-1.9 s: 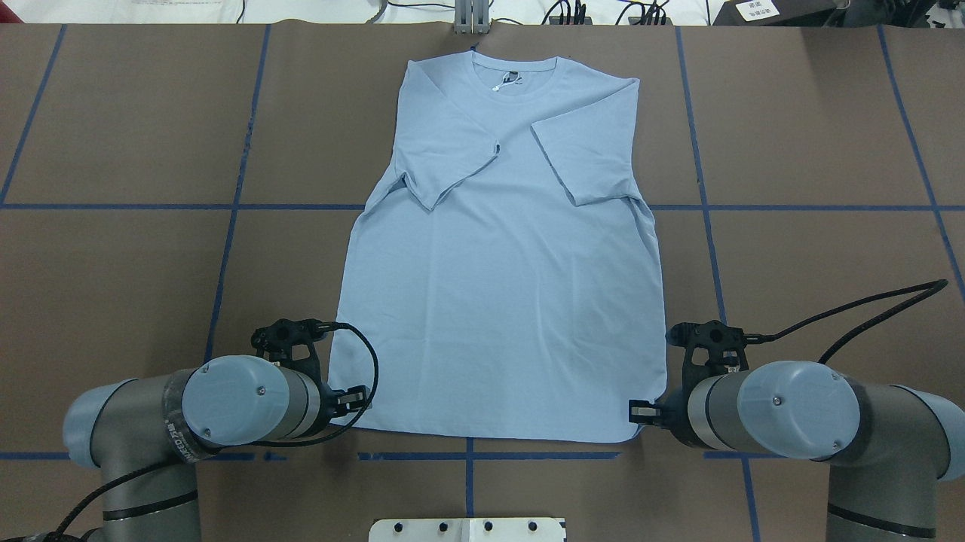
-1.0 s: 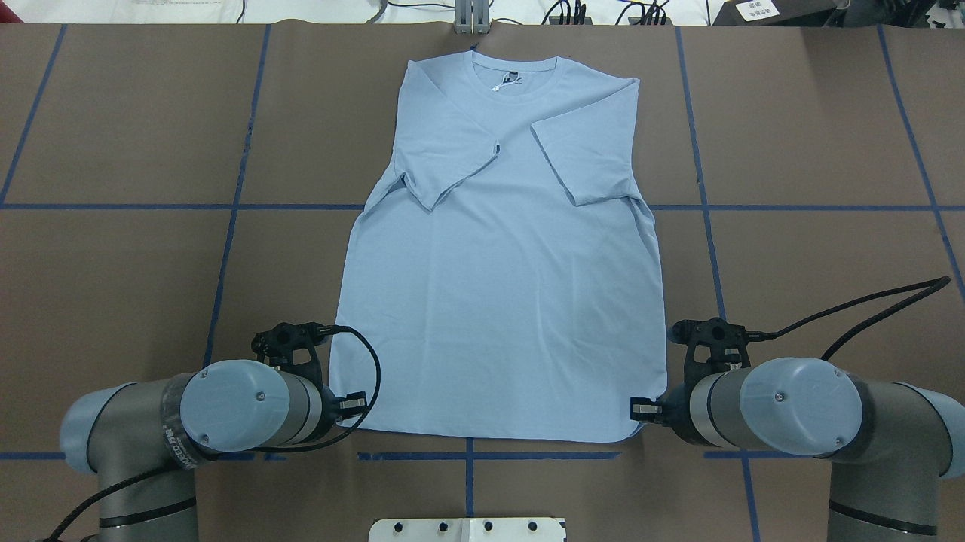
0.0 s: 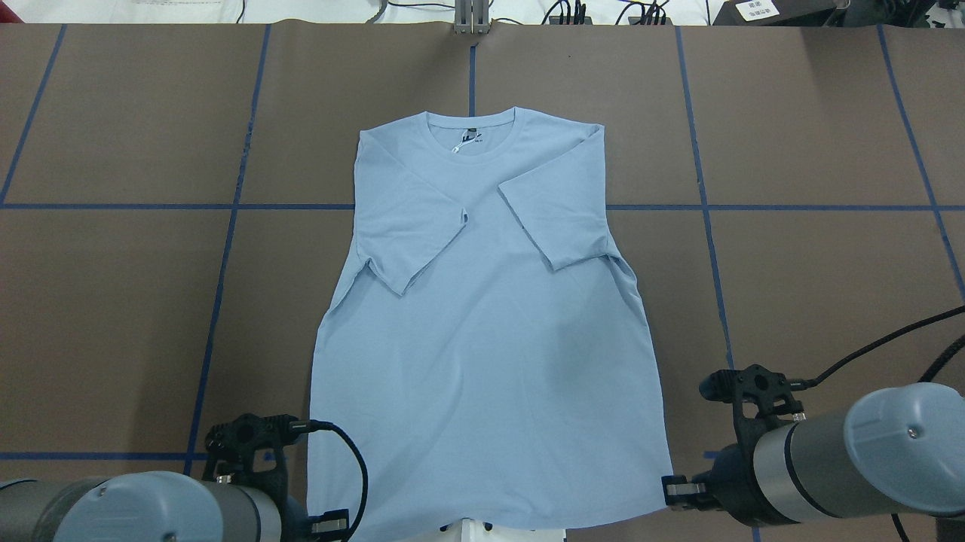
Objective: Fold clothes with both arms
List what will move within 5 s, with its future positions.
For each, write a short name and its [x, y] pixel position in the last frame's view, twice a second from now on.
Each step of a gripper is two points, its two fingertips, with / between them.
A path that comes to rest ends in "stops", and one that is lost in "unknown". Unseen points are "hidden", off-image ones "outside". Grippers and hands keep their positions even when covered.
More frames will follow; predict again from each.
light blue T-shirt: [485, 328] [475, 342] [475, 312] [475, 281] [469, 256] [468, 243] [469, 236] stops
robot's left gripper: [320, 526]/[322, 526] outside [283, 477]/[284, 477] [280, 376]/[282, 376] [283, 260]/[284, 260] [287, 188]/[288, 188] [311, 163]/[313, 163] [315, 155]/[316, 154] [316, 149]/[317, 149] [320, 149]/[322, 148] [302, 150]/[342, 143]
robot's right gripper: [670, 493]/[671, 493] [671, 522]/[672, 522] [647, 439]/[648, 439] [662, 335]/[663, 336] [653, 247]/[654, 248] [620, 162]/[621, 162] [610, 128]/[611, 129] [613, 136]/[614, 137] [614, 138]/[615, 138] [610, 138]/[611, 139] [597, 133]/[624, 147]

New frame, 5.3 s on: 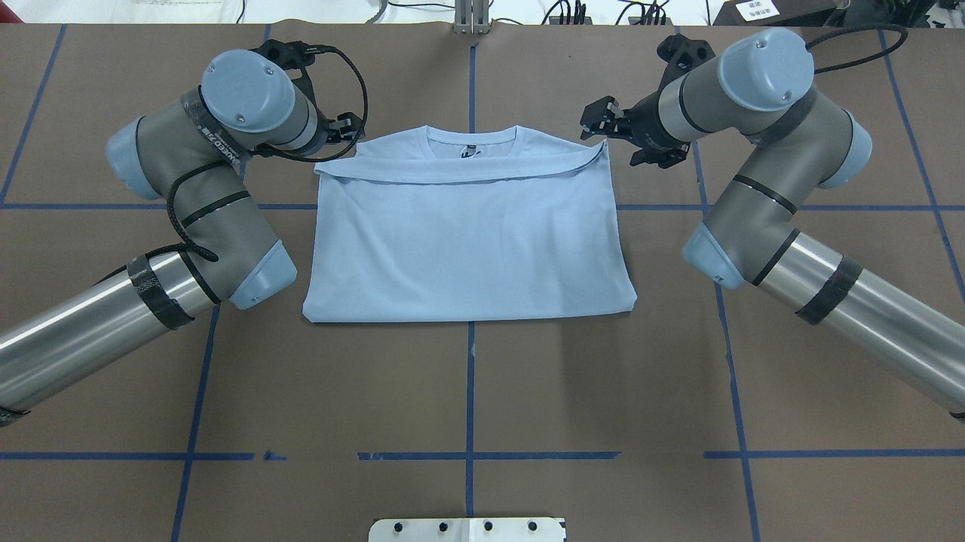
light blue T-shirt: [470, 229] [470, 229] [470, 229] [470, 231] [470, 233] [497, 268] [535, 317] [573, 367] [579, 375] stops
robot's left gripper: [295, 150]/[348, 140] [294, 149]/[348, 139] [295, 149]/[349, 139] [295, 150]/[349, 140] [296, 149]/[350, 139] [296, 149]/[350, 138] [296, 147]/[350, 136] [309, 156]/[364, 144] [341, 268]/[392, 243] [371, 373]/[413, 335] [380, 398]/[418, 361]
robot's right gripper: [586, 139]/[629, 162] [592, 238]/[640, 255] [598, 271]/[644, 285] [602, 283]/[633, 292] [621, 296]/[622, 297] [662, 385]/[663, 385] outside [649, 532]/[692, 526] [630, 371]/[683, 378] [631, 306]/[683, 317] [631, 302]/[683, 314]

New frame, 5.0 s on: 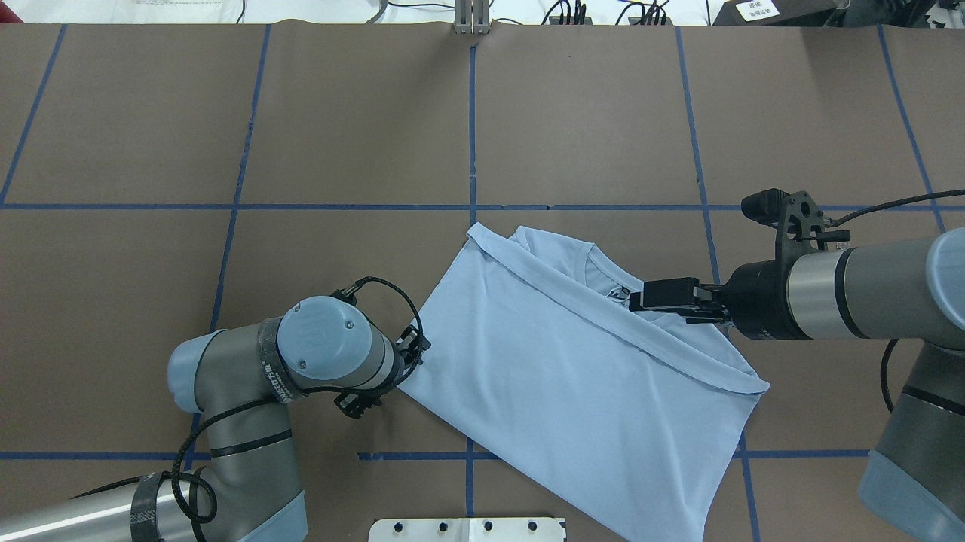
light blue T-shirt: [579, 375] [579, 375] [579, 375] [579, 375] [579, 375] [579, 375] [570, 371] [547, 353] [508, 311] [483, 275] [475, 261]
robot's left gripper: [380, 398]/[418, 361] [394, 393]/[411, 376] [395, 390]/[406, 379] [373, 402]/[418, 364] [370, 402]/[414, 366] [386, 392]/[405, 377] [394, 374]/[395, 373] [370, 300]/[371, 299] [368, 200]/[369, 199] [390, 135]/[391, 134] [390, 119]/[397, 115]
robot's right gripper: [631, 302]/[683, 314] [630, 302]/[682, 314] [630, 303]/[682, 314] [629, 304]/[681, 315] [628, 304]/[680, 315] [629, 304]/[681, 315] [629, 304]/[681, 315] [629, 304]/[680, 315] [623, 298]/[675, 310] [621, 294]/[672, 306] [610, 289]/[661, 301]

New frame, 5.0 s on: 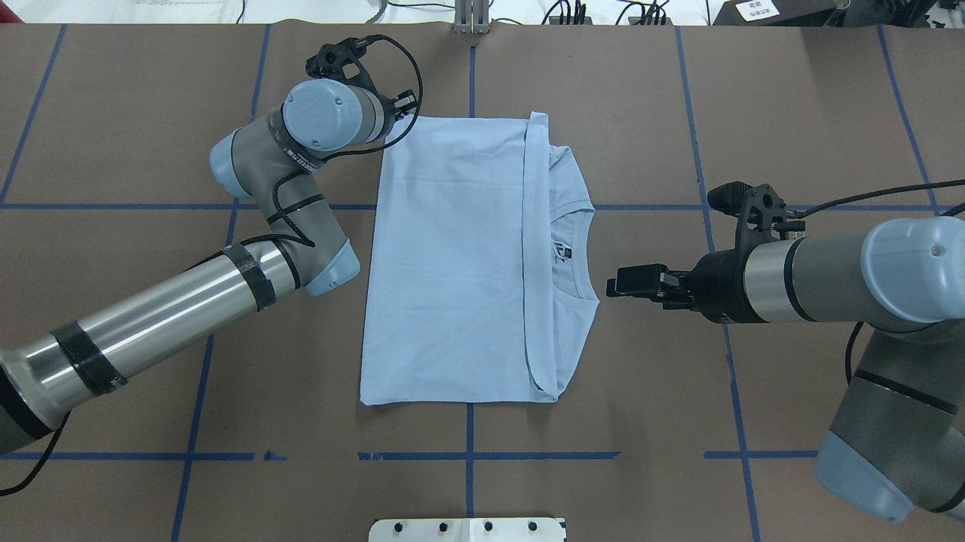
robot's left gripper: [388, 119]/[398, 114] [344, 122]/[390, 106] [295, 142]/[349, 129] [279, 154]/[334, 141] [282, 160]/[336, 147] [285, 164]/[340, 151] [289, 167]/[344, 155] [303, 180]/[357, 167] [310, 187]/[364, 174] stops
robot's right gripper: [609, 288]/[661, 300] [590, 287]/[644, 299] [534, 317]/[594, 313] [497, 360]/[552, 341] [516, 375]/[569, 352] [524, 383]/[575, 358] [532, 383]/[583, 359] [546, 375]/[597, 351] [565, 371]/[616, 347] [583, 365]/[636, 342] [562, 321]/[616, 299]

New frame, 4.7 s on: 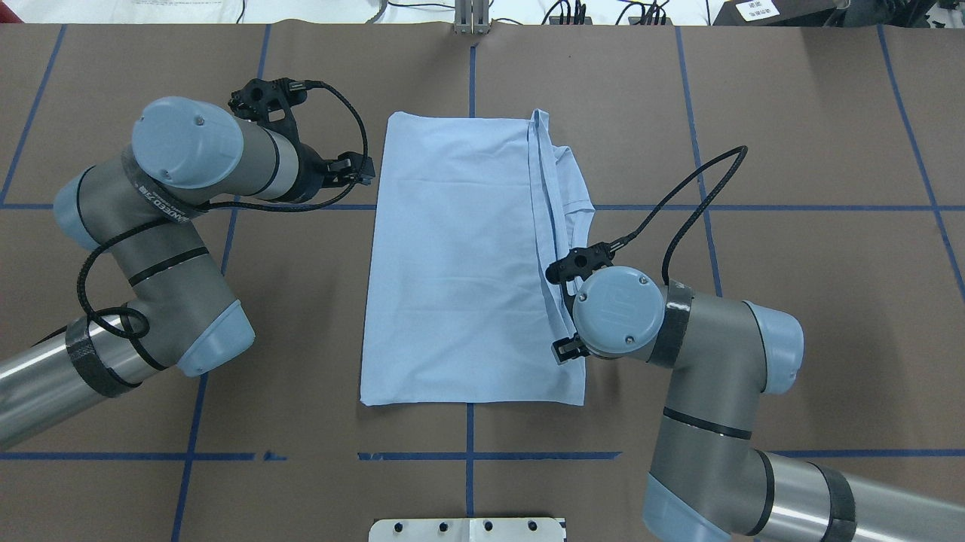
robot's right gripper: [576, 348]/[630, 325] [543, 301]/[595, 279] [528, 290]/[578, 269] [539, 288]/[589, 268] [544, 289]/[593, 269] [560, 281]/[610, 263] [590, 274]/[641, 255] [578, 253]/[631, 235] [531, 241]/[583, 222] [543, 244]/[592, 223] [547, 247]/[595, 226]

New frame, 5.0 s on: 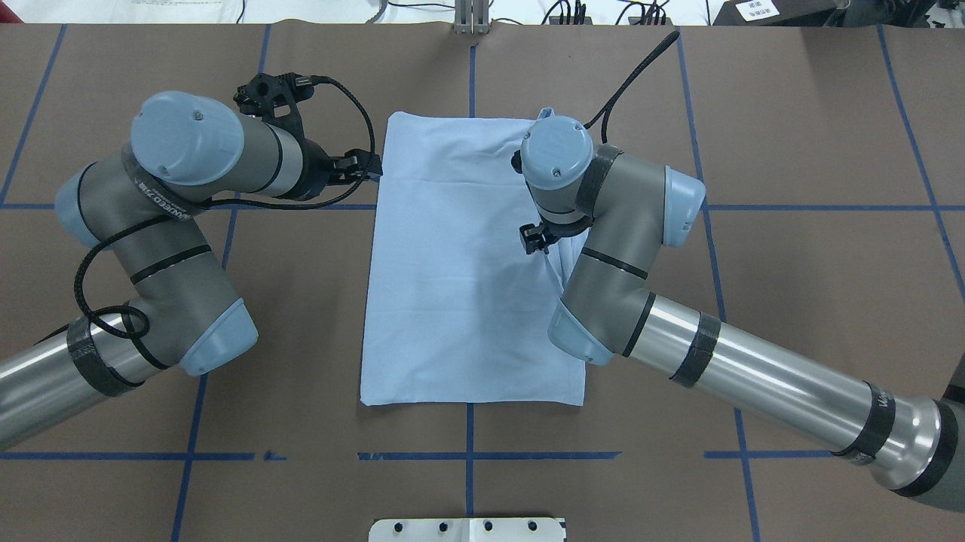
robot's left gripper: [320, 188]/[374, 176] [320, 188]/[375, 176] [320, 188]/[374, 176] [320, 188]/[374, 176] [321, 188]/[376, 176] [323, 187]/[378, 175] [327, 185]/[381, 173] [335, 200]/[389, 188] [336, 285]/[388, 262] [341, 376]/[387, 339] [348, 406]/[393, 369]
robot's right gripper: [547, 247]/[595, 226] [547, 247]/[595, 226] [541, 246]/[590, 225] [543, 251]/[591, 231] [548, 251]/[596, 230] [562, 241]/[611, 221] [579, 234]/[628, 214] [566, 221]/[618, 203] [559, 235]/[618, 225] [545, 265]/[607, 262] [539, 276]/[601, 273]

